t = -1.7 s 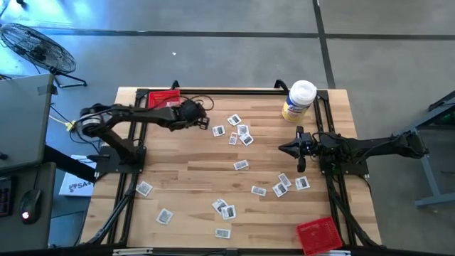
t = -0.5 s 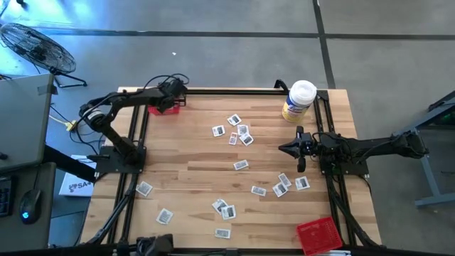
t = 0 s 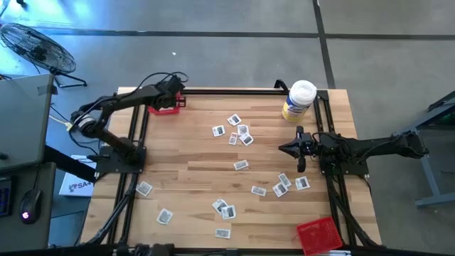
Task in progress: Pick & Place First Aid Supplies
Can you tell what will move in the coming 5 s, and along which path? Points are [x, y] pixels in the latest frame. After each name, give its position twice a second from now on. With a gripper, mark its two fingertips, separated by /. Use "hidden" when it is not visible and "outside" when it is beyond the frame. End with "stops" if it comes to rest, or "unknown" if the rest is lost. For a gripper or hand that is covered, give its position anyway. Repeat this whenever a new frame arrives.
robot's left gripper: [167, 100]/[172, 101] [219, 121]/[222, 124] [235, 132]/[238, 134] [235, 137]/[239, 140] [234, 141]/[238, 143] [234, 141]/[237, 144] [238, 141]/[242, 144] [233, 141]/[237, 144] [233, 141]/[233, 142] [233, 141]/[233, 141] [226, 136]/[226, 136]

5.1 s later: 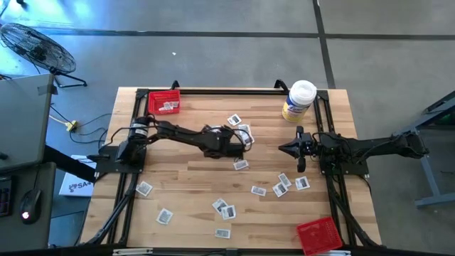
robot's left gripper: [221, 133]/[221, 133] [199, 114]/[199, 114] [207, 131]/[209, 132] [208, 131]/[213, 133] [205, 131]/[209, 133] [204, 131]/[204, 132] [203, 127]/[203, 127] [182, 109]/[182, 109] [172, 101]/[172, 101] [172, 102]/[175, 103] [210, 121]/[212, 123]

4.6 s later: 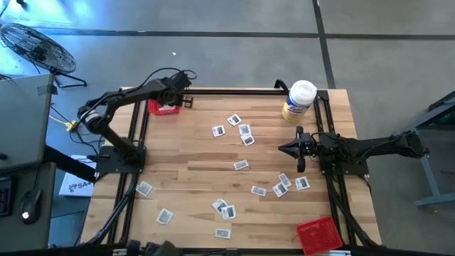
white square wipe packet: [218, 131] hidden hidden hidden hidden [233, 155] [247, 175] stops
robot's left gripper: [175, 101]/[179, 101] [218, 128]/[221, 130] [225, 129]/[227, 133] [224, 131]/[225, 135] [224, 133]/[224, 134] [236, 163]/[236, 163] [247, 180]/[247, 180] stops
robot's right gripper: [278, 148]/[278, 148] [278, 148]/[278, 148] [278, 148]/[278, 148] [278, 148]/[278, 148] [278, 148]/[278, 148] [279, 146]/[279, 146] [284, 166]/[284, 165] [266, 186]/[266, 185] [249, 186]/[248, 180] [247, 180]/[247, 177] [249, 182]/[248, 176]

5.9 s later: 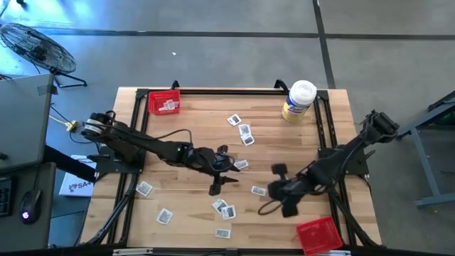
white square wipe packet: hidden [302, 183] [302, 183] [302, 183] [302, 183] [303, 183] [303, 184] [309, 205] hidden hidden [309, 238]
robot's right gripper: [272, 195]/[272, 195] [318, 229]/[318, 228] [320, 240]/[322, 237] [294, 195]/[297, 192] [294, 182]/[297, 180] [294, 181]/[298, 179] [296, 181]/[297, 181] [298, 195]/[298, 195] [317, 235]/[317, 235] [315, 240]/[316, 237] [283, 216]/[283, 212]

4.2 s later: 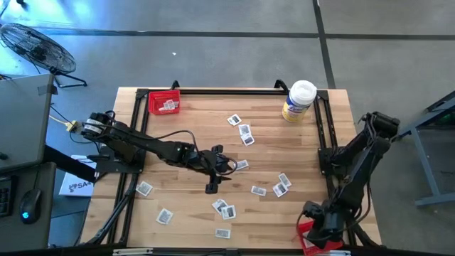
white square wipe packet: [280, 189] [280, 189] [280, 189] [280, 189] [279, 189] [273, 193] [274, 199] [284, 216] [318, 228] [319, 231] [321, 233]
robot's right gripper: [317, 234]/[317, 234] [303, 238]/[304, 235] [284, 205]/[284, 201] [286, 191]/[285, 188] [286, 188]/[286, 188] [279, 198]/[279, 197] [280, 203]/[280, 203] [294, 221]/[294, 221] [323, 232]/[323, 232] [317, 237]/[317, 233] [264, 185]/[265, 179]

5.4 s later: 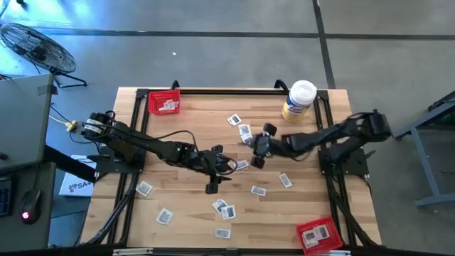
white square wipe packet: [247, 139] [247, 139] [251, 150] [255, 161] [259, 170] [264, 176] [269, 182] [292, 207] [314, 231] [315, 233] [316, 236]
robot's right gripper: [249, 146]/[251, 141] [249, 144]/[251, 139] [260, 169]/[260, 165] [266, 177]/[265, 172] [266, 173]/[265, 169] [264, 168]/[264, 167] [273, 180]/[273, 180] [314, 228]/[314, 228] [320, 234]/[320, 233] [300, 231]/[299, 226] [251, 160]/[253, 155]

